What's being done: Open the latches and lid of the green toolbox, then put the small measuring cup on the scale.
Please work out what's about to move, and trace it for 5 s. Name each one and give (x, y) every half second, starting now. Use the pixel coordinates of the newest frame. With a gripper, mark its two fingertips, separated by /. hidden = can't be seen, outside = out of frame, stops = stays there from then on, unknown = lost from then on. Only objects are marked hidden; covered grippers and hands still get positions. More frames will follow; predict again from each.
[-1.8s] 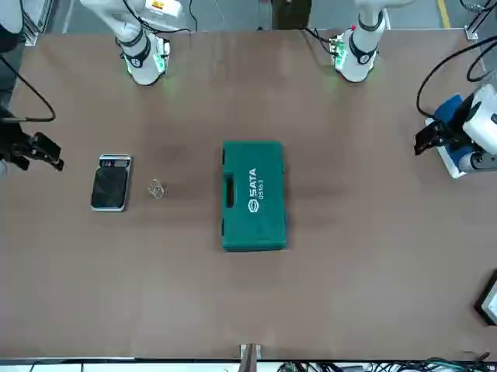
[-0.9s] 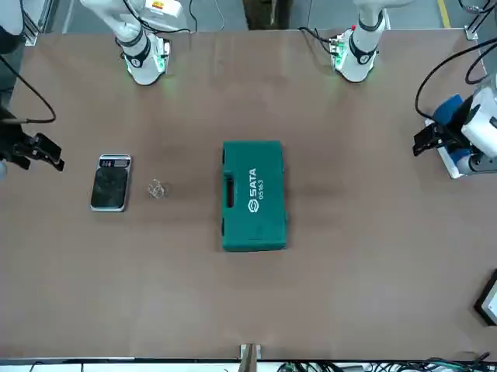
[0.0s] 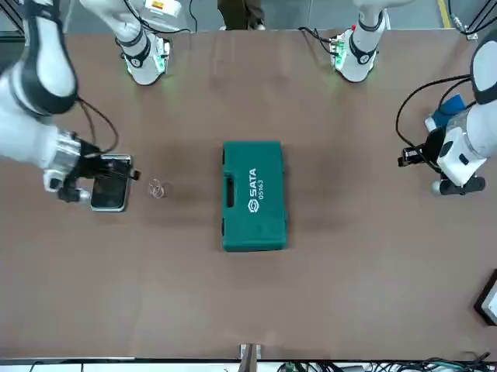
left gripper: (137, 179)/(140, 174) (183, 182)/(185, 176) (196, 184)/(197, 179) (214, 184)/(214, 178) (218, 187)/(218, 181) (222, 189)/(222, 183) (224, 191)/(224, 184) (225, 192)/(225, 185) (225, 192)/(225, 186) (229, 195)/(229, 189) (231, 195)/(231, 189)
right gripper: (399, 167)/(398, 160) (372, 174)/(370, 167) (346, 184)/(344, 177) (335, 183)/(334, 177) (333, 186)/(332, 180) (331, 190)/(329, 184) (330, 191)/(328, 185) stops

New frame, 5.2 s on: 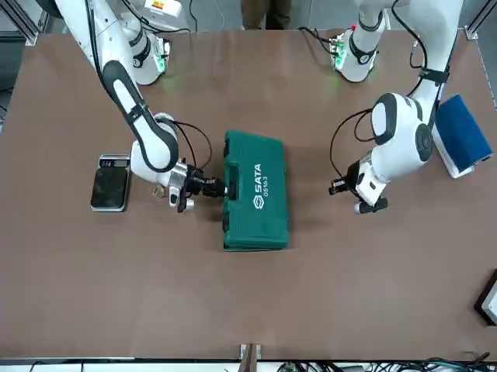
green toolbox: (256, 191) (257, 190) (258, 188) (259, 187) (260, 187) (261, 187) (262, 187) (269, 187) (275, 187) (280, 188) (282, 188)
left gripper: (232, 195)/(232, 188) (237, 192)/(237, 186) (244, 183)/(244, 176) (254, 173)/(255, 166) (265, 163)/(266, 157) (275, 154)/(277, 149) (284, 150)/(286, 145) (291, 149)/(293, 143) (287, 157)/(289, 150) (270, 170)/(272, 163) (234, 178)/(235, 171)
right gripper: (330, 195)/(328, 189) (316, 192)/(315, 186) (312, 188)/(311, 181) (312, 182)/(311, 175) (312, 176)/(311, 169) (311, 172)/(309, 165) (309, 169)/(308, 162) (310, 166)/(309, 160) (321, 164)/(319, 158) (329, 164)/(327, 158) (333, 169)/(331, 163)

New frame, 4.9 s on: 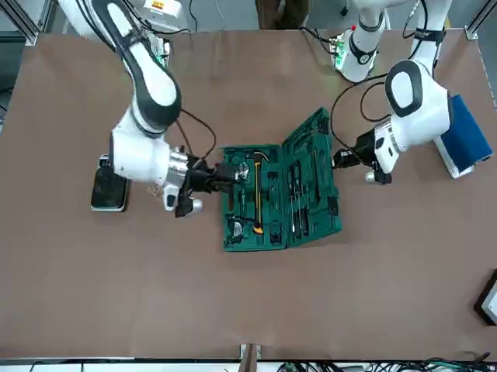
green toolbox: (282, 188) (283, 188) (284, 189) (284, 189) (283, 190) (282, 191) (280, 192) (279, 193) (276, 194) stops
left gripper: (246, 179)/(247, 172) (184, 176)/(186, 169) (124, 169)/(126, 162) (94, 167)/(97, 160) (110, 170)/(115, 165) (125, 174)/(132, 171) (140, 178)/(149, 174) (151, 184)/(161, 178) (157, 191)/(169, 183) (159, 193)/(171, 185) (159, 195)/(170, 187)
right gripper: (332, 168)/(331, 162) (335, 174)/(334, 168) (337, 175)/(336, 169) (339, 177)/(337, 171) (340, 181)/(338, 175) (341, 185)/(340, 178) (341, 188)/(340, 182) (340, 191)/(339, 185) (338, 193)/(336, 187) stops

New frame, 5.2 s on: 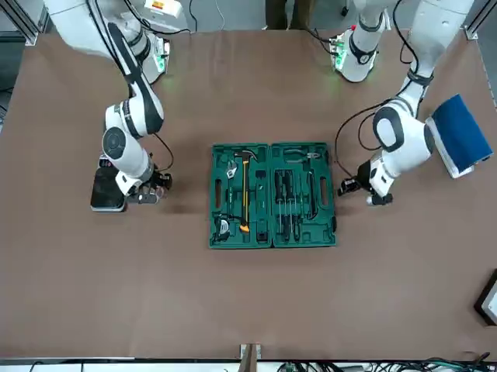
small clear measuring cup: (156, 189) (156, 189) (156, 189) (156, 189) (156, 189) (158, 190) (145, 188) (114, 186) (104, 187) (108, 188) (110, 189)
left gripper: (158, 195)/(169, 188) (156, 196)/(166, 188) (156, 196)/(164, 188) (157, 195)/(164, 188) (157, 195)/(163, 188) (157, 195)/(163, 188) (144, 193)/(151, 186) (114, 191)/(120, 183) (103, 191)/(110, 184) (107, 192)/(113, 185) (108, 193)/(114, 185)
right gripper: (339, 196)/(337, 190) (375, 184)/(373, 177) (411, 169)/(409, 162) (427, 157)/(425, 150) (442, 146)/(440, 139) (456, 127)/(454, 120) (453, 133)/(451, 126) (451, 134)/(449, 127) (451, 134)/(449, 127) (447, 134)/(445, 127) (430, 135)/(428, 128)

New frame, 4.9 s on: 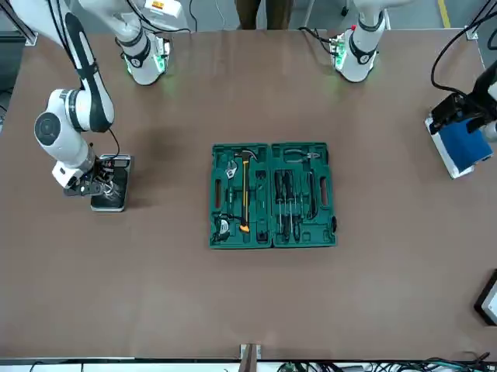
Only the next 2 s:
left gripper: (108, 192)/(114, 185) (106, 194)/(115, 183) (102, 192)/(113, 180) (90, 191)/(102, 180) (78, 179)/(86, 174)
right gripper: (432, 135)/(429, 128) (422, 137)/(420, 130) (425, 139)/(423, 133) stops

